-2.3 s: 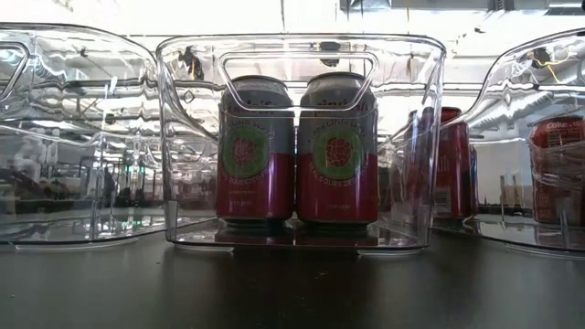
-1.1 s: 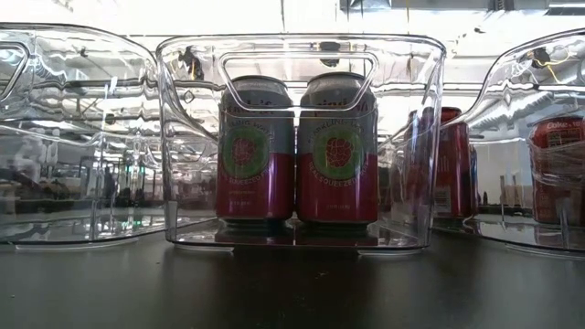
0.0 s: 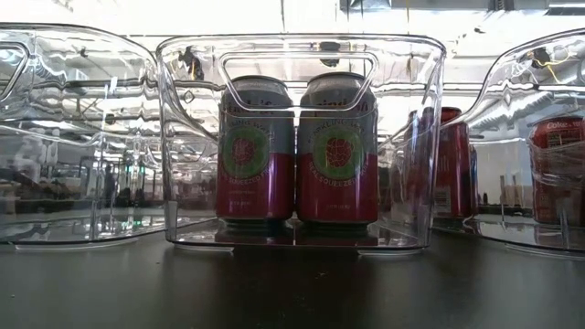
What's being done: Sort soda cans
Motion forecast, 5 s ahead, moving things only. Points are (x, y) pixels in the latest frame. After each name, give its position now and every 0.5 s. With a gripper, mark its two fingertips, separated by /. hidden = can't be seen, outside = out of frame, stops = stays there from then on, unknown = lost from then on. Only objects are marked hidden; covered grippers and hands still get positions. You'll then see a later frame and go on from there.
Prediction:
orange Fanta can: hidden hidden hidden hidden hidden hidden (105, 22) (179, 61) (188, 122) (193, 160) (190, 161)
robot's left gripper: outside outside outside outside outside outside (92, 1)/outside (173, 73)/(183, 51) (186, 129)/(192, 117) (193, 149)/(198, 141) (195, 150)/(202, 137)

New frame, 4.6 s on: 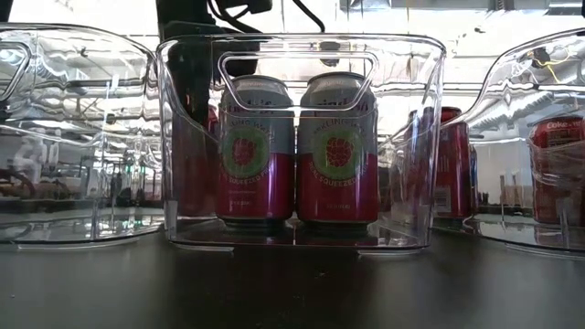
robot's left gripper: (196, 149)/(202, 140) (193, 149)/(200, 136) (172, 88)/(185, 61) (62, 27)/outside outside outside outside outside outside outside outside

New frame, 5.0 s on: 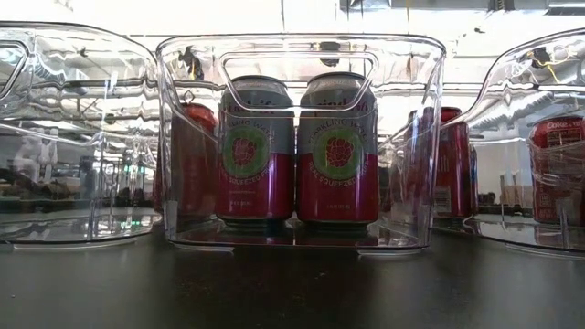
orange Fanta can: hidden (46, 3) (55, 68) (78, 104) (101, 140) (117, 162) (120, 162) (123, 162) stops
clear plastic bin: (80, 136) (80, 136) (78, 136) (74, 139) (70, 141) stops
robot's left gripper: outside outside (54, 67)/(29, 47) (101, 130)/(80, 119) (112, 162)/(98, 155) (118, 166)/(110, 158) (122, 163)/(117, 154) (126, 150)/(119, 136) (146, 84)/(145, 63) (120, 55)/(123, 28) (120, 78)/(105, 35)
robot's right gripper: outside outside outside outside outside outside outside outside outside outside (310, 12)/(310, 12)

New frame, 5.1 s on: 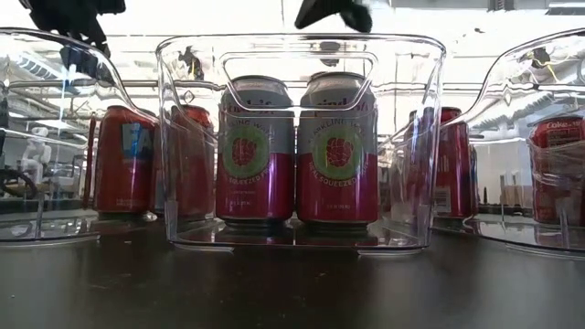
red soda can: hidden hidden hidden hidden hidden hidden hidden hidden (508, 20) (549, 67) (527, 112)
robot's right gripper: (297, 27)/(297, 27) (263, 89)/(266, 91) (257, 106)/(283, 119) (252, 131)/(286, 142) (255, 155)/(288, 161) (265, 156)/(290, 162) (299, 87)/(324, 96) outside outside (536, 39)/(567, 58) (499, 112)/(519, 121)

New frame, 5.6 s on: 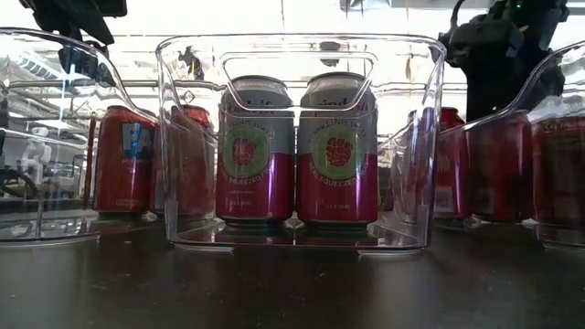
red Coke can: (562, 171) (562, 171) (562, 171) (562, 171) (562, 171) (562, 171) (562, 170) (562, 167) (543, 94) (514, 42) (496, 61)
robot's right gripper: (470, 131)/(494, 141) (468, 95)/(490, 111) (512, 54)/(542, 68) (553, 95)/outside (548, 124)/(579, 134) (554, 145)/(583, 150) (554, 145)/(583, 150) (552, 143)/(577, 148) (538, 64)/(562, 79) outside/(526, 22) (487, 7)/(494, 45)

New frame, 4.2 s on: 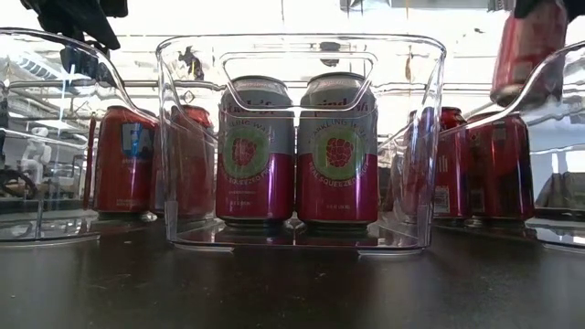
red Coke can: (530, 54) (504, 34) (492, 80) (480, 126) (475, 154) stops
robot's left gripper: (124, 87)/(119, 49) (124, 86)/(119, 49) (124, 87)/(119, 49) (127, 85)/(116, 51) (130, 83)/(113, 53) (133, 82)/(112, 55) (133, 82)/(113, 56) (139, 76)/(121, 47) (146, 69)/(129, 36) stops
robot's right gripper: (522, 22)/(542, 45) outside/(507, 16) (481, 42)/(488, 70) (450, 106)/(468, 117) (441, 114)/(467, 126) (454, 97)/(481, 117) (457, 41)/(491, 72) outside outside outside outside

